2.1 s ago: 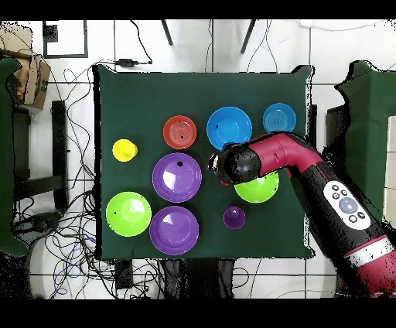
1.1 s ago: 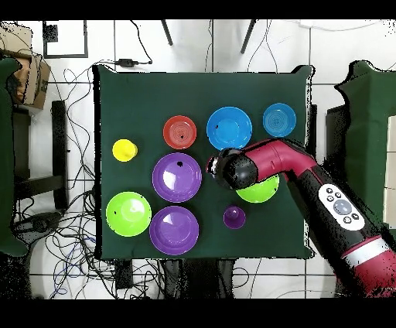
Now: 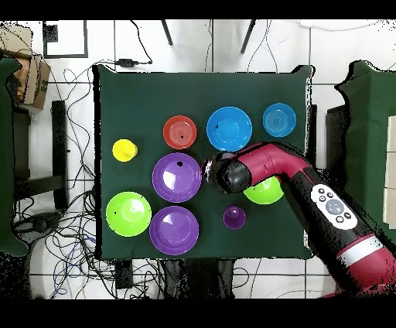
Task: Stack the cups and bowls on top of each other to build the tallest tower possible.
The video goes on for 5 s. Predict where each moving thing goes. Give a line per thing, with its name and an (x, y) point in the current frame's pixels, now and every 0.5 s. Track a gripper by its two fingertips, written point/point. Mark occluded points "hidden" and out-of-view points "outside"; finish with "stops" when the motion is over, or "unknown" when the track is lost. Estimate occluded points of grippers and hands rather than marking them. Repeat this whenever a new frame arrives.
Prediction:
gripper: (214, 172)/(214, 172) (212, 176)/(212, 176) (214, 174)/(214, 174) (206, 175)/(206, 175) (169, 178)/(169, 178) (150, 182)/(150, 182) (155, 186)/(155, 186) (161, 187)/(161, 187) (161, 187)/(161, 187) (160, 183)/(160, 183) (161, 178)/(161, 178)

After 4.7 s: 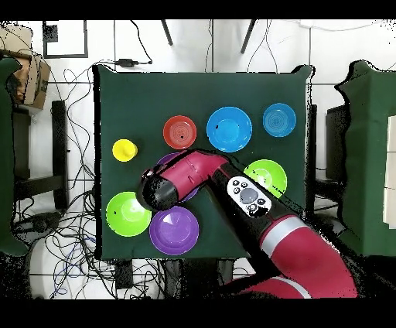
gripper: (161, 181)/(161, 181) (162, 175)/(162, 175) (165, 168)/(165, 168) (168, 171)/(157, 165) (167, 169)/(157, 163) (167, 169)/(156, 163) (166, 168)/(155, 162) (164, 165)/(154, 159) (164, 163)/(155, 157) (165, 163)/(156, 157) (159, 158)/(159, 158)

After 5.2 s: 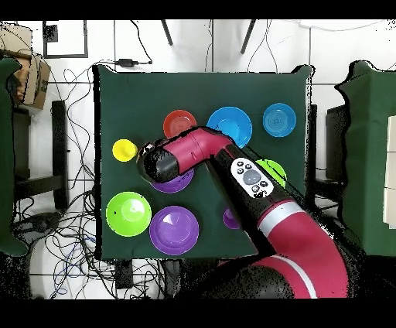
gripper: (158, 157)/(158, 157) (155, 148)/(155, 148) (158, 146)/(158, 146) (161, 147)/(161, 147) (163, 150)/(163, 150) (167, 155)/(167, 155) (169, 160)/(169, 160) (168, 165)/(168, 165) (170, 171)/(170, 171) (170, 175)/(170, 175) (169, 175)/(169, 175)

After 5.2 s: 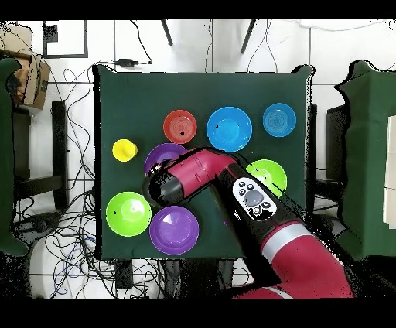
gripper: (168, 176)/(168, 176) (168, 175)/(168, 175) (172, 177)/(161, 171) (169, 175)/(158, 167) (161, 172)/(151, 163) (143, 164)/(140, 151) (138, 147)/(148, 136) (143, 139)/(156, 137) (157, 149)/(170, 149) (185, 151)/(197, 153) (177, 145)/(189, 145)

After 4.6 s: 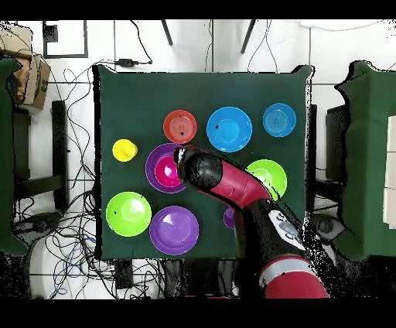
gripper: (183, 149)/(195, 151) (172, 140)/(184, 141) (172, 134)/(185, 135) (181, 120)/(194, 121) (206, 113)/(219, 113) (232, 116)/(244, 118) (234, 125)/(246, 125) (231, 127)/(243, 128) (238, 131)/(250, 131) stops

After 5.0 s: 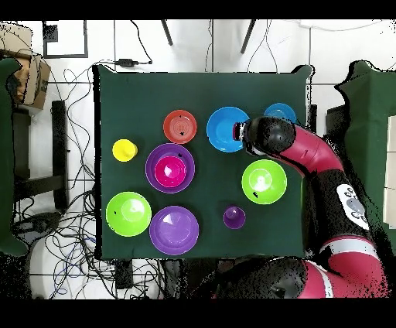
large blue bowl: (230, 129) (230, 129) (235, 129) (232, 129) (227, 129) (226, 129) (226, 129) (225, 129) (221, 129) (219, 129) (214, 128)
gripper: (241, 130)/(252, 131) (239, 131)/(250, 132) (241, 134)/(253, 134) (241, 134)/(252, 134) (242, 129)/(253, 130) (244, 127)/(256, 127) (243, 128)/(255, 128) (238, 130)/(249, 130) (231, 131)/(242, 131) (228, 132)/(239, 132) (232, 131)/(233, 131)

